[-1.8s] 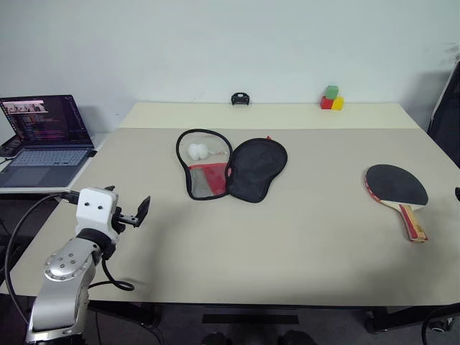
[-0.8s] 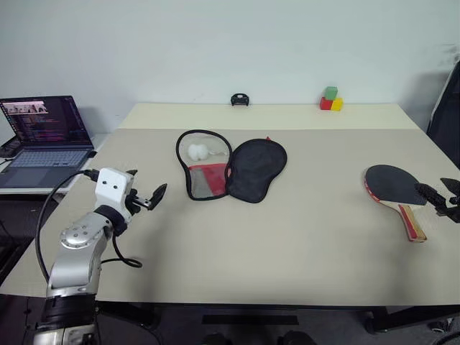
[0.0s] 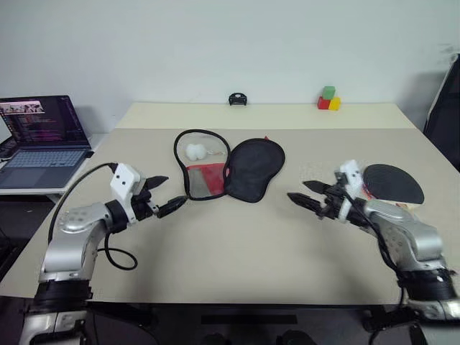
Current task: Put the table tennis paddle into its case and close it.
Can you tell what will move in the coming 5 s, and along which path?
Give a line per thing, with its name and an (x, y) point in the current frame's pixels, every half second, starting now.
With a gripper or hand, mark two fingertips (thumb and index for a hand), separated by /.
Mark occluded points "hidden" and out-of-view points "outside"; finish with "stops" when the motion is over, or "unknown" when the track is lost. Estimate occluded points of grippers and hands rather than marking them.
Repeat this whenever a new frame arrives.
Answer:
black and red paddle case: (229, 165) (225, 164) (221, 164) (218, 165) (223, 169) (239, 181) (259, 188) (277, 192) (290, 196) stops
table tennis paddle: (395, 196) (392, 193) (386, 190) (383, 188) (385, 189) (388, 191) (390, 192) stops
white plush zipper charm: (196, 152) (192, 151) (187, 151) (185, 152) (191, 153) (205, 156) (223, 160) (238, 163) (250, 166) stops
left gripper: (168, 178)/(188, 196) (172, 169)/(192, 189) (175, 167)/(195, 186) (177, 168)/(195, 188) (185, 171)/(203, 192) (204, 175)/(220, 200) (222, 179)/(235, 206) (234, 181)/(245, 208) (244, 182)/(253, 210) stops
right gripper: (287, 193)/(302, 182) (264, 187)/(278, 174) (247, 188)/(260, 173) (241, 189)/(249, 178) (251, 193)/(254, 186) (277, 202)/(280, 195) (302, 210)/(303, 205) (321, 217)/(323, 212) (335, 224)/(340, 216) (348, 213)/(361, 202) (360, 203)/(381, 187)

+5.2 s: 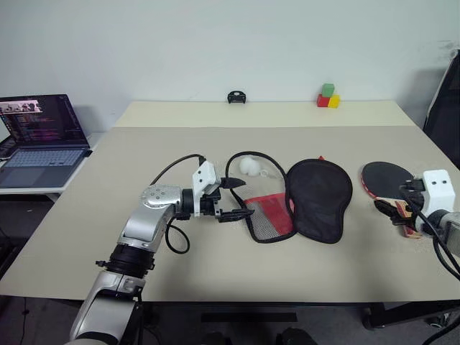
table tennis paddle: (392, 193) (392, 193) (390, 193) (389, 194) (382, 193) (387, 175) (336, 168) (322, 174) (319, 188) (316, 196) (316, 196)
left gripper: (246, 183)/(255, 211) (279, 175)/(285, 208) (278, 176)/(284, 208) (272, 178)/(277, 208) (269, 177)/(277, 208) (240, 180)/(249, 208) stops
right gripper: (374, 201)/(397, 185) (392, 209)/(413, 193) (379, 207)/(397, 193) (379, 208)/(395, 196) (382, 209)/(396, 201) (386, 194)/(400, 188) (335, 189)/(348, 186) (318, 194)/(331, 190) (313, 206)/(327, 200) (302, 201)/(323, 193) (305, 203)/(323, 188)

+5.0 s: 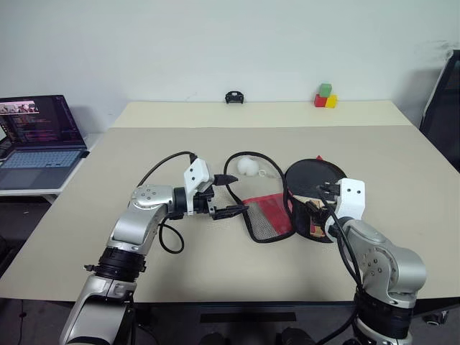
black and red paddle case: (289, 196) (289, 196) (289, 196) (289, 196) (323, 193) (321, 198) (321, 199) (322, 200) (320, 198) (318, 197) (294, 198)
table tennis paddle: (316, 196) (318, 197) (316, 196) (318, 196) (323, 198) (321, 197) (321, 197) (322, 197) (320, 197) (318, 196) (295, 197)
left gripper: (239, 179)/(249, 207) (213, 172)/(230, 192) (211, 179)/(227, 197) (229, 180)/(244, 198) (298, 159)/(315, 183) (292, 161)/(307, 184) (262, 163)/(276, 186) (258, 160)/(273, 183) (257, 158)/(273, 182) (252, 158)/(267, 182) (228, 196)/(236, 222)
right gripper: (305, 203)/(323, 188) (295, 198)/(316, 190) (311, 180)/(328, 166) (313, 176)/(330, 162) (334, 174)/(354, 161) (340, 188)/(362, 178) (338, 198)/(362, 188) (335, 202)/(356, 191) (329, 205)/(345, 200) (330, 206)/(337, 203) (306, 210)/(312, 206)

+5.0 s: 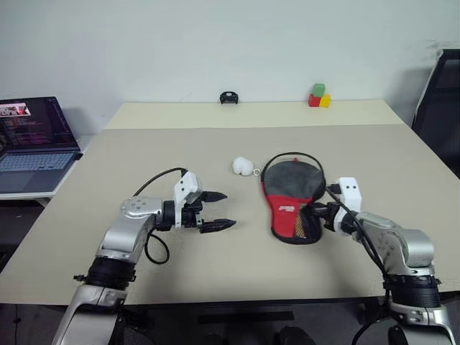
black and red paddle case: (294, 198) (267, 215) (272, 228) (277, 241) stops
table tennis paddle: (295, 197) (269, 212) (273, 225) (277, 237) stops
white plush zipper charm: (243, 167) (238, 171) (238, 178) (238, 185) stops
left gripper: (228, 196)/(236, 222) (226, 216)/(233, 245) (228, 222)/(233, 253) (229, 228)/(234, 260) (229, 220)/(236, 250) (230, 209)/(238, 238) (230, 199)/(241, 226) (213, 188)/(231, 208) (216, 178)/(234, 196) (230, 174)/(247, 186) (235, 181)/(248, 190)
right gripper: (306, 210)/(312, 206) (281, 224)/(287, 219) (285, 239)/(290, 234) (289, 254)/(294, 249) (286, 242)/(297, 233) (284, 226)/(300, 215) (282, 210)/(304, 197) (259, 218)/(287, 203) (259, 218)/(280, 203) stops

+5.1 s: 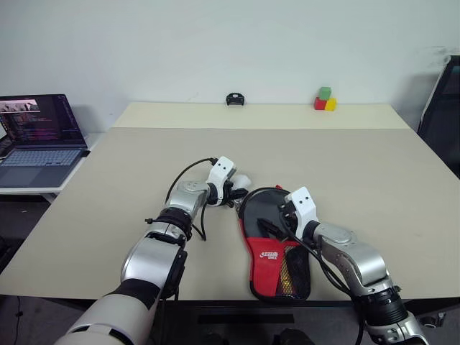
white plush zipper charm: (240, 185) (247, 181) (256, 177) (263, 175) hidden hidden hidden hidden (281, 179) (284, 180) (286, 178)
white handheld controller: hidden hidden hidden hidden (26, 151) (69, 153) (64, 188) (22, 188) hidden hidden hidden
left gripper: (236, 183)/(248, 191) (243, 179)/(252, 186) (251, 175)/(259, 182) (260, 173)/(267, 179) (272, 172)/(278, 178) (286, 173)/(291, 179) (292, 177)/(296, 185) (282, 172)/(291, 185) (259, 168)/(275, 181) (238, 176)/(250, 192) (268, 194)/(280, 216)
right gripper: (257, 219)/(278, 205) (265, 222)/(286, 207) (270, 229)/(291, 214) (270, 237)/(293, 222) (268, 240)/(290, 228) (269, 241)/(290, 232) (268, 243)/(289, 234) (264, 243)/(284, 233) (266, 241)/(286, 228) (277, 234)/(298, 219) (294, 214)/(312, 202)
human hand: outside outside outside outside (25, 131)/(49, 143) (72, 133)/(100, 146) (71, 171)/(101, 175) (23, 170)/(63, 175) outside outside outside

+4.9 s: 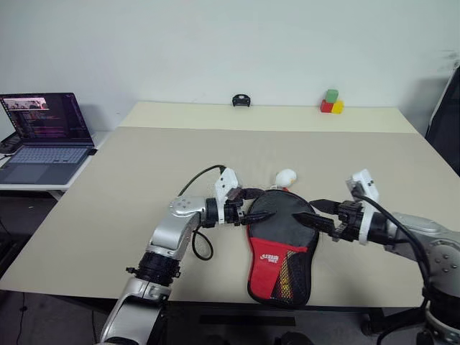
black and red paddle case: (282, 247) (282, 247) (280, 247) (280, 247) (278, 247) (278, 246) (280, 246) (282, 246) (287, 247) (289, 249) (292, 252)
table tennis paddle: (283, 240) (283, 240) (280, 240) (280, 240) (279, 240) (279, 239) (281, 239) (284, 240) (288, 241) (290, 244) (293, 247)
white plush zipper charm: (286, 178) (285, 178) (281, 178) (280, 178) (278, 178) (277, 178) (295, 171) (320, 188) (344, 218) (346, 268) (336, 321)
left gripper: (265, 192)/(276, 213) (281, 204)/(295, 229) (278, 215)/(290, 240) (277, 216)/(290, 241) (275, 217)/(288, 242) (275, 216)/(287, 241) (277, 215)/(289, 241) (282, 215)/(291, 242) (286, 216)/(295, 244) (290, 217)/(297, 247) (293, 218)/(300, 249)
right gripper: (292, 215)/(309, 203) (305, 212)/(323, 201) (300, 171)/(321, 165) (275, 164)/(294, 161) (264, 177)/(280, 163) (272, 180)/(277, 172) (290, 175)/(293, 167) (316, 190)/(313, 182) (339, 218)/(337, 212) (340, 268)/(338, 262) (327, 321)/(326, 314)

